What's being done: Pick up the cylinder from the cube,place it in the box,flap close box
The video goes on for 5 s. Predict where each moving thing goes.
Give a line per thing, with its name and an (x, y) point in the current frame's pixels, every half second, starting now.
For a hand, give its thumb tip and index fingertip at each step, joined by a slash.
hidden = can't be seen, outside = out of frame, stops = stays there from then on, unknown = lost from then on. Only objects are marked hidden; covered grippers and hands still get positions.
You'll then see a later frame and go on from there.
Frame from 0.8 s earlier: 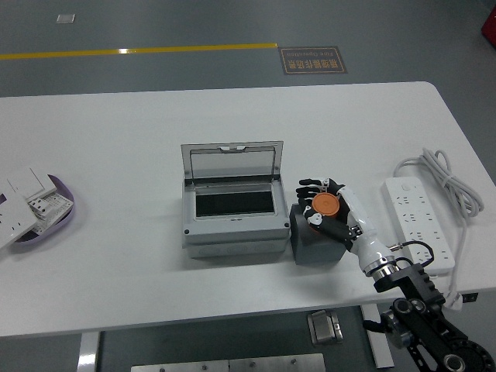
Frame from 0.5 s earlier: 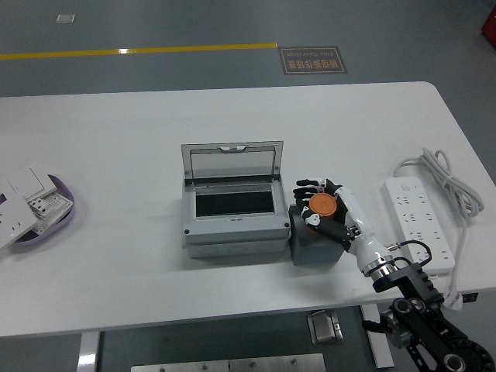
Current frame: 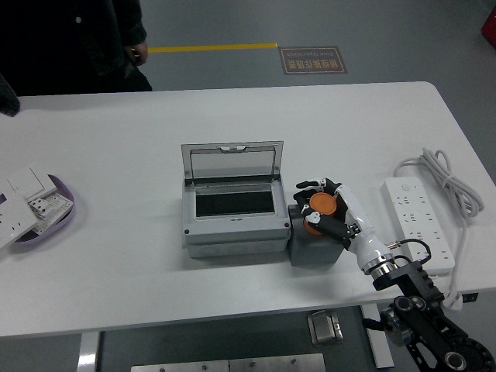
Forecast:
orange cylinder: (319, 214) (322, 211) (294, 199) (243, 198) (228, 201) (234, 200) (231, 198) (226, 201) stops
white and black robot hand: (298, 199)/(296, 186) (303, 204)/(300, 185) (273, 200)/(266, 182) (215, 203)/(209, 184) (200, 208)/(195, 188) (210, 209)/(200, 188) (207, 212)/(195, 190) (189, 214)/(180, 192) (185, 197)/(177, 175) (202, 164)/(196, 140) (219, 162)/(215, 139)
human hand on the left: outside (38, 62)/(20, 65) (137, 107)/(115, 129) (203, 141)/(181, 178) (203, 144)/(183, 182) stops
human hand on the right: (133, 60)/(139, 64) (230, 86)/(232, 91) (266, 120)/(284, 138) (258, 140)/(287, 173) (255, 142)/(284, 181) (256, 142)/(284, 181) (258, 142)/(284, 180) stops

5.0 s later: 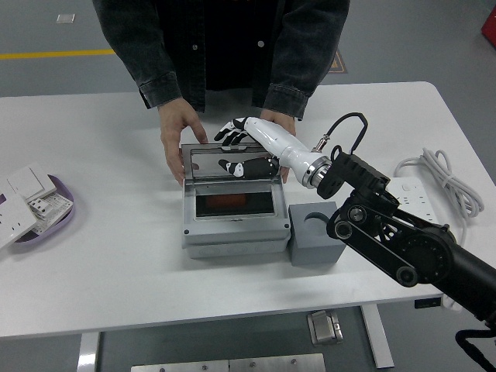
transparent box lid: (233, 161) (234, 190) (235, 202) stops
white and black robot hand: (219, 162)/(215, 139) (223, 199)/(210, 172) (232, 207)/(218, 178) (271, 175)/(265, 149) (334, 142)/(337, 122) (381, 126)/(387, 107) (408, 113)/(416, 95) (410, 110)/(417, 93) (395, 113)/(402, 93) (385, 113)/(395, 89) (401, 104)/(410, 81)
human hand on the left: (205, 143)/(183, 182) (206, 153)/(185, 191) (178, 125)/(157, 158) outside outside outside outside outside outside outside outside
human hand on the right: (261, 141)/(284, 181) (261, 153)/(291, 178) (262, 134)/(282, 153) (106, 93)/(115, 108) outside outside outside outside outside outside outside

